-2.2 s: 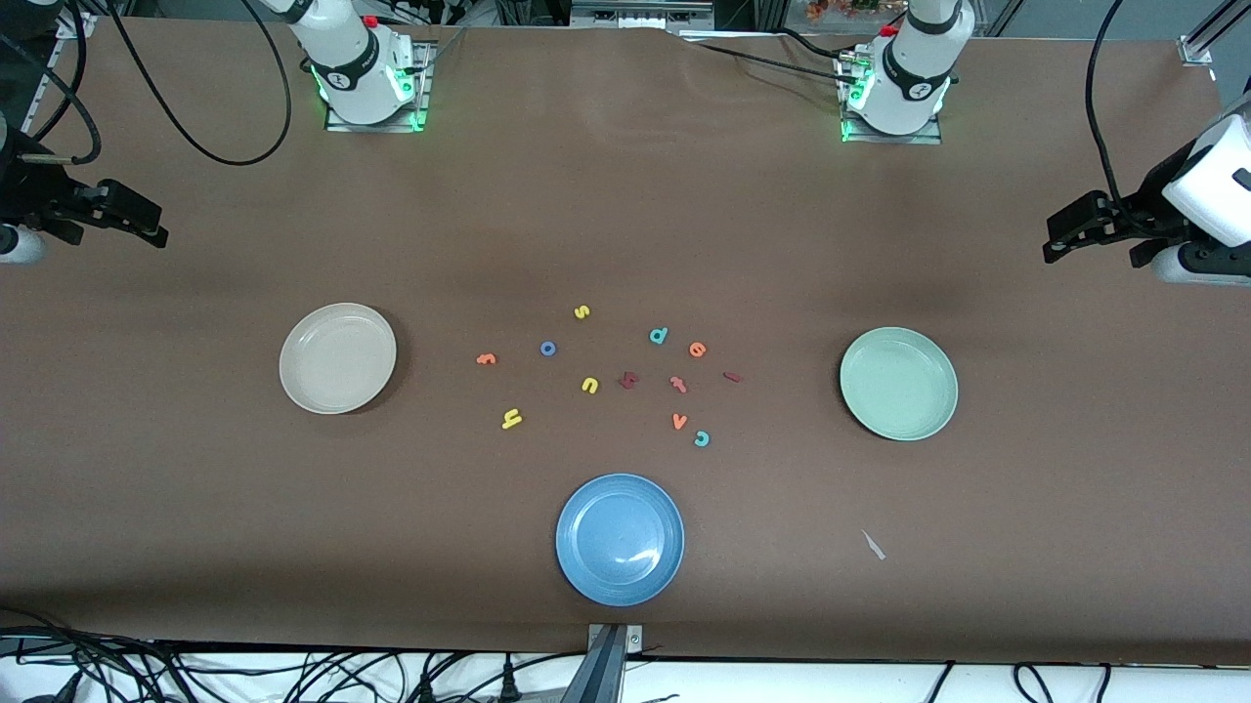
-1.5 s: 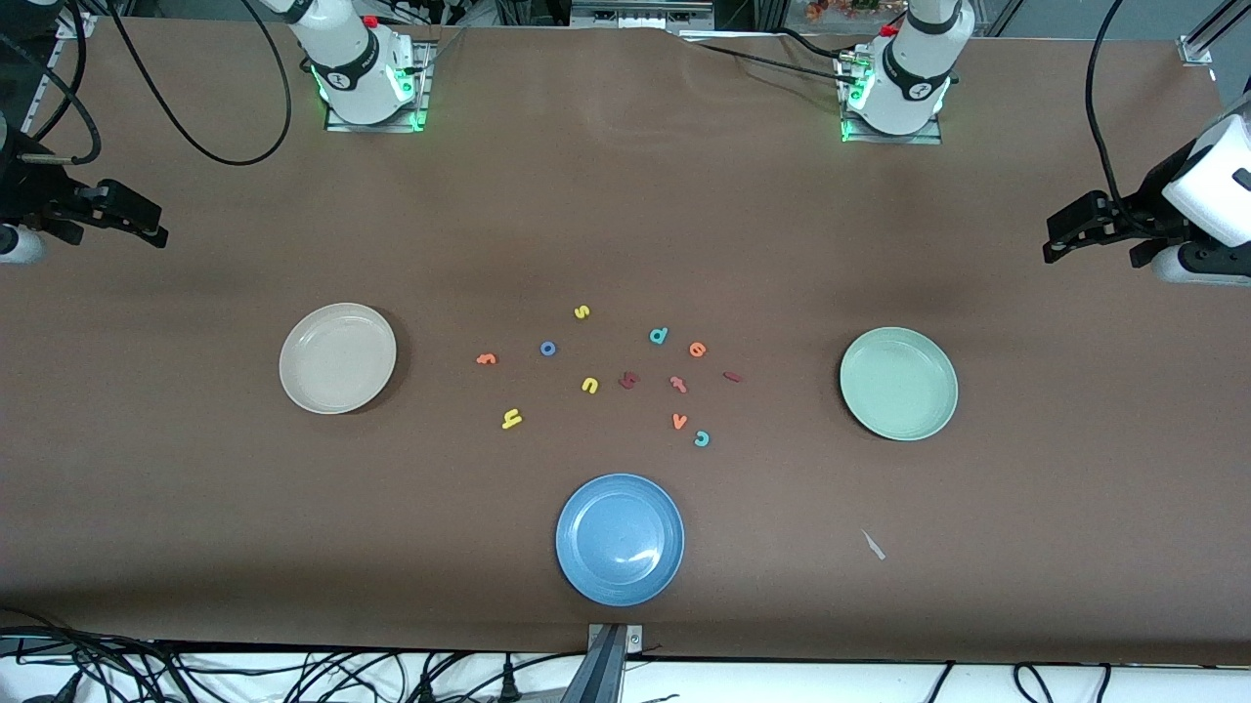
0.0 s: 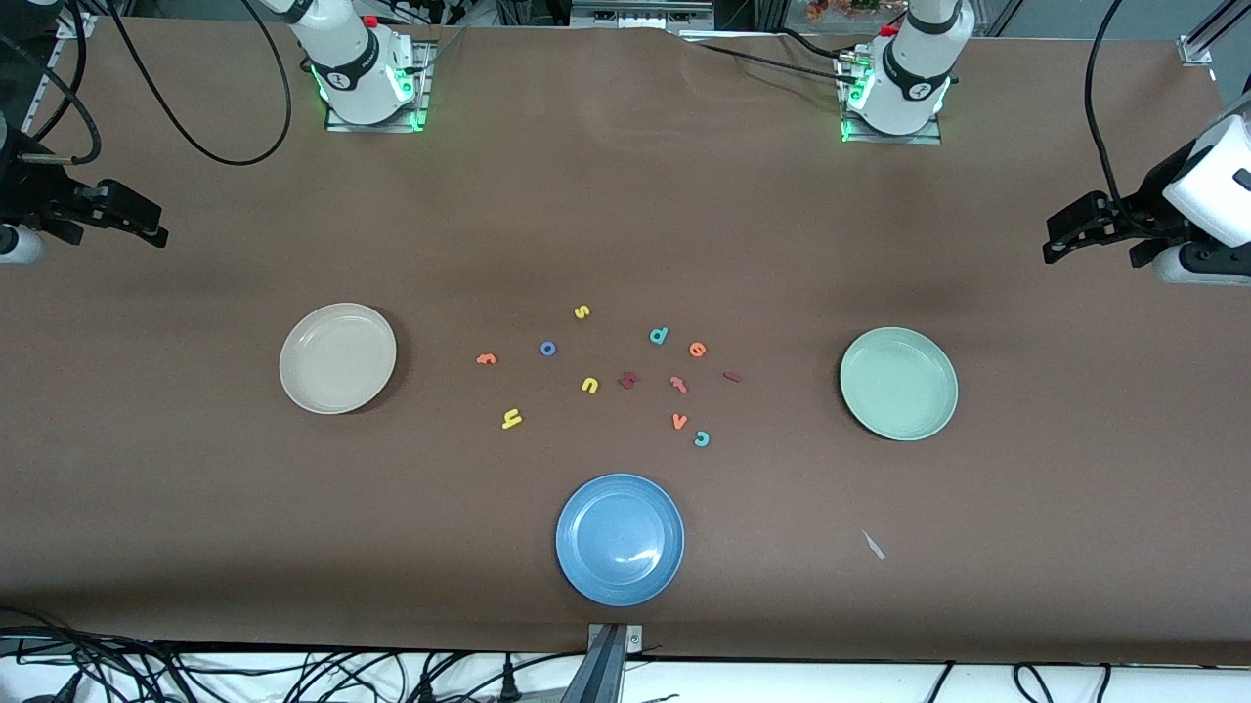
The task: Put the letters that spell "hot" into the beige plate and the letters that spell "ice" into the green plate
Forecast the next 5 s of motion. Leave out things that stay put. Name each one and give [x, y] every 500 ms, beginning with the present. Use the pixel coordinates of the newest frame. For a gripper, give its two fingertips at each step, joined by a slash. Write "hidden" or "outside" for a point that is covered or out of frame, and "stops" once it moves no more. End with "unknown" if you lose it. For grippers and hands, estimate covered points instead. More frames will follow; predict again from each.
robot's left gripper: [1047, 255]/[1127, 258] [1047, 255]/[1127, 258] [1045, 251]/[1124, 254] [1044, 251]/[1123, 254] [976, 259]/[1053, 261] [868, 288]/[937, 297] [807, 328]/[869, 340] [745, 370]/[800, 386] [730, 379]/[774, 387] [719, 380]/[761, 372] [711, 380]/[743, 358]
robot's right gripper: [85, 239]/[162, 242] [86, 238]/[163, 241] [96, 238]/[172, 241] [181, 263]/[248, 266] [355, 288]/[405, 321] [436, 309]/[467, 356] [471, 327]/[487, 376] [471, 330]/[480, 377] stops

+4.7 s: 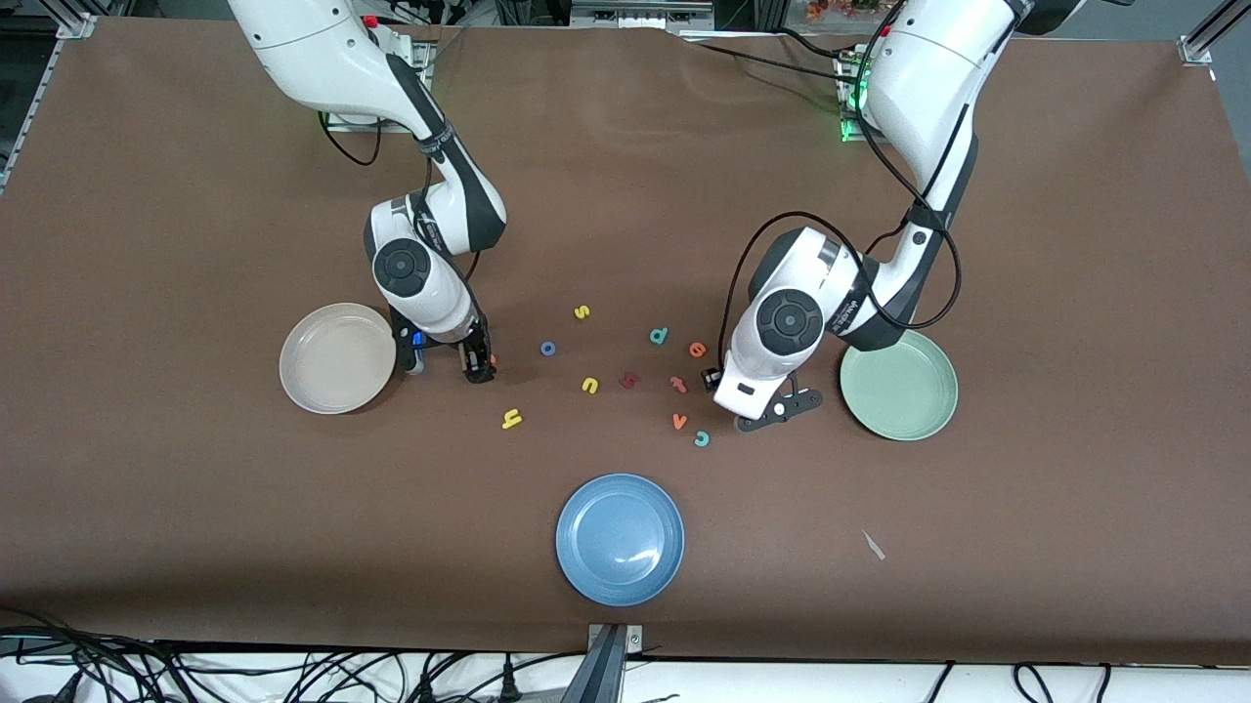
orange letter t: [487, 359] [487, 359] [487, 359] hidden hidden hidden hidden hidden [342, 324] stops
robot's left gripper: [718, 381]/[756, 368] [715, 379]/[737, 358] [719, 375]/[732, 357] [720, 380]/[729, 366] [722, 375]/[724, 372] [723, 379]/[726, 376] [773, 382]/[776, 380] [849, 386]/[853, 385] [892, 372]/[898, 372] [854, 372]/[897, 372] [781, 359]/[836, 369]
robot's right gripper: [480, 331]/[489, 372] [481, 341]/[488, 370] [485, 355]/[487, 363] [441, 342]/[447, 349] [360, 322]/[369, 325] [316, 329]/[326, 330] [307, 328]/[351, 337] [420, 331]/[460, 360] [469, 361]/[487, 407] [493, 381]/[502, 431] [498, 385]/[508, 434]

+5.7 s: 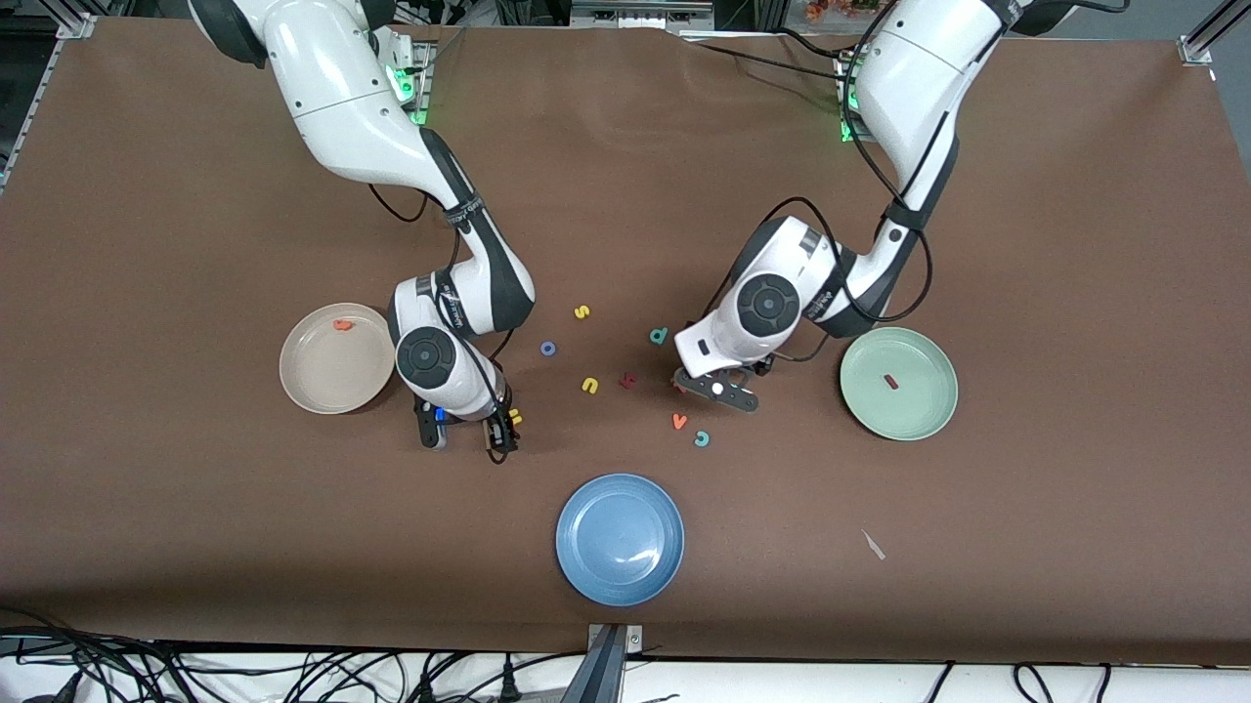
yellow letter h: [512, 418] [512, 418] [512, 416] [508, 408] [453, 391] [385, 363] [348, 354] [361, 363] stops
robot's left gripper: [695, 347]/[741, 365] [685, 338]/[720, 356] [684, 344]/[714, 360] [695, 348]/[707, 354] [747, 344]/[759, 351] [874, 380]/[886, 389] [866, 392]/[877, 401] [867, 381]/[907, 413] [814, 373]/[863, 408] [746, 391]/[801, 412] [735, 403]/[781, 438]
robot's right gripper: [504, 394]/[512, 438] [508, 406]/[513, 430] [513, 411]/[515, 425] [508, 402]/[513, 416] [451, 379]/[464, 388] [378, 354]/[392, 358] [339, 346]/[354, 347] [333, 345]/[371, 349] [417, 330]/[464, 345] [484, 326]/[533, 333] [507, 336]/[555, 340]

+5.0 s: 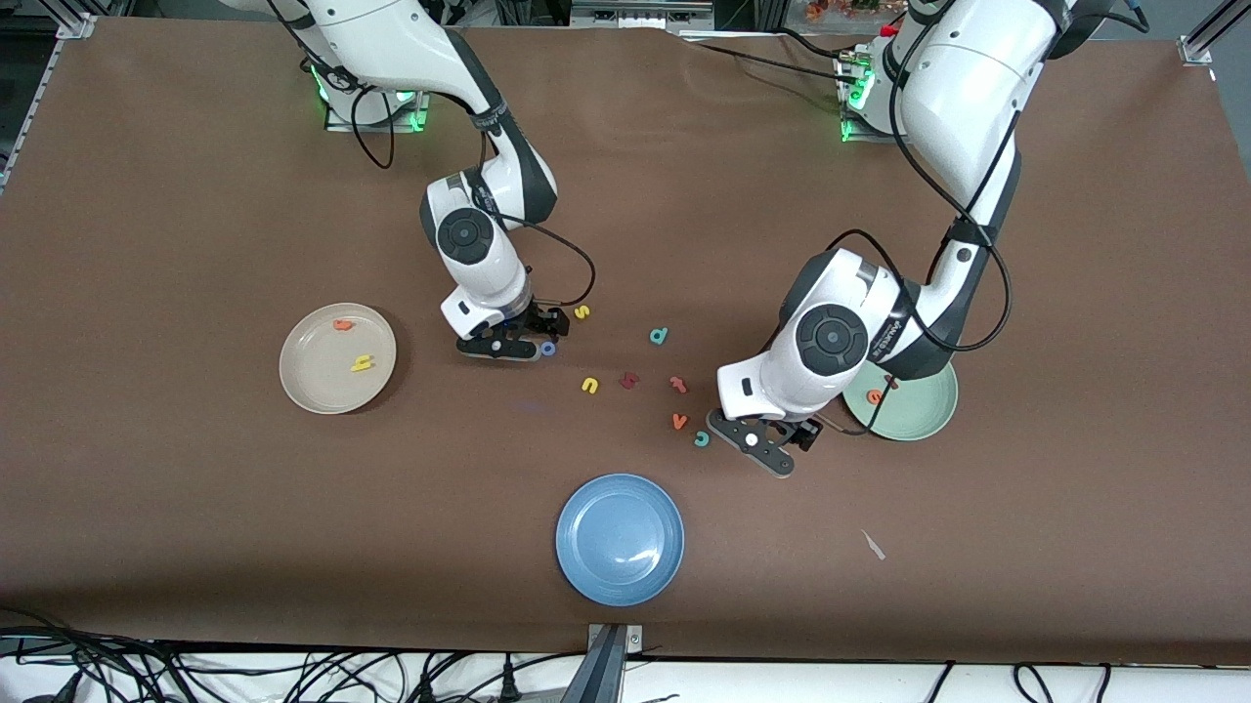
robot's left gripper: [735, 403]/[782, 437] [733, 411]/[752, 463] [710, 412]/[705, 462] [706, 418]/[697, 459] [705, 421]/[697, 455] [705, 424]/[697, 453] [704, 426]/[697, 451] [703, 429]/[697, 449] [703, 430]/[698, 447] [704, 434]/[701, 446] [739, 409]/[736, 423]
robot's right gripper: [506, 335]/[554, 339] [519, 346]/[566, 349] [528, 344]/[566, 347] [534, 343]/[560, 346] [540, 344]/[557, 346] [542, 344]/[555, 346] [540, 346]/[545, 347] [500, 358]/[505, 359] [496, 355]/[518, 360] [496, 350]/[545, 362] [511, 358]/[559, 369]

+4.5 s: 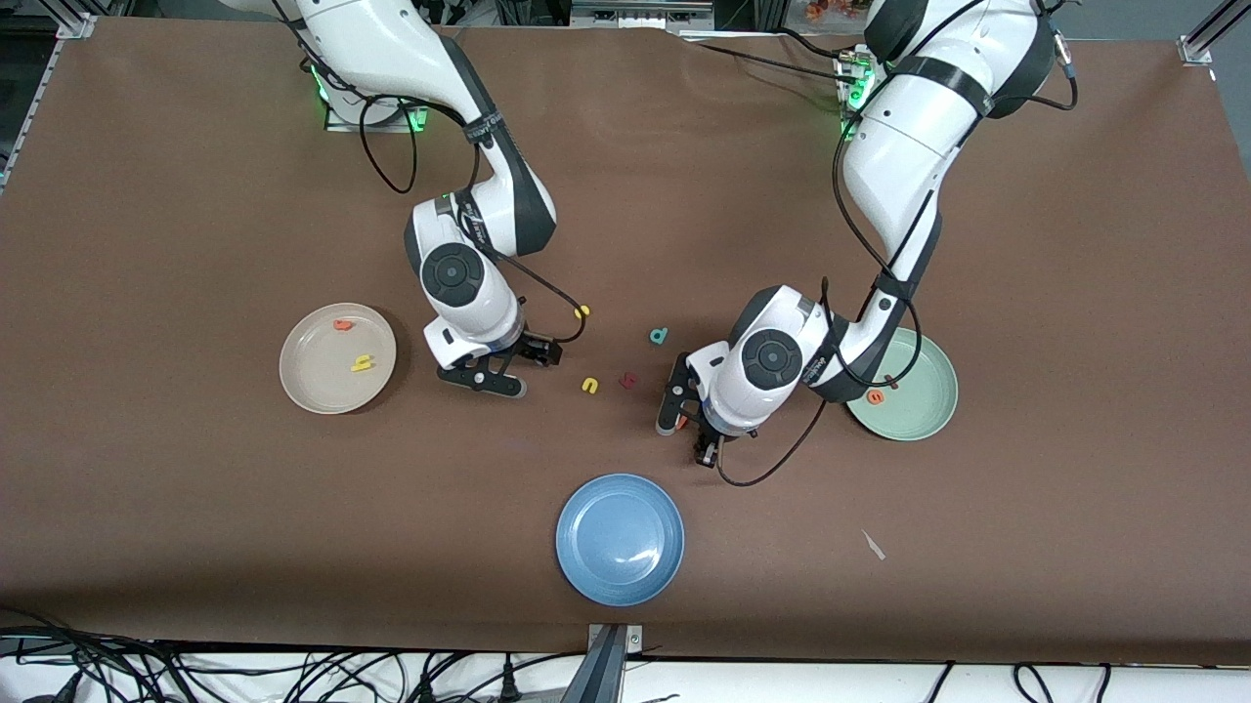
robot's left gripper: [703, 434]/[700, 447] [735, 410]/[732, 424] [829, 386]/[828, 402] [891, 356]/[893, 371] [888, 348]/[892, 361] [879, 357]/[884, 369] [874, 347]/[886, 376] [896, 327]/[920, 379] [931, 298]/[976, 350] [964, 273]/[1036, 303] [1030, 279]/[1112, 293]
robot's right gripper: [495, 350]/[544, 362] [510, 358]/[559, 369] [516, 355]/[563, 365] [520, 356]/[560, 365] [525, 356]/[557, 364] [528, 358]/[554, 363] [531, 359]/[552, 363] [533, 359]/[552, 363] [536, 359]/[550, 363] [537, 359]/[550, 363] [525, 360]/[540, 362]

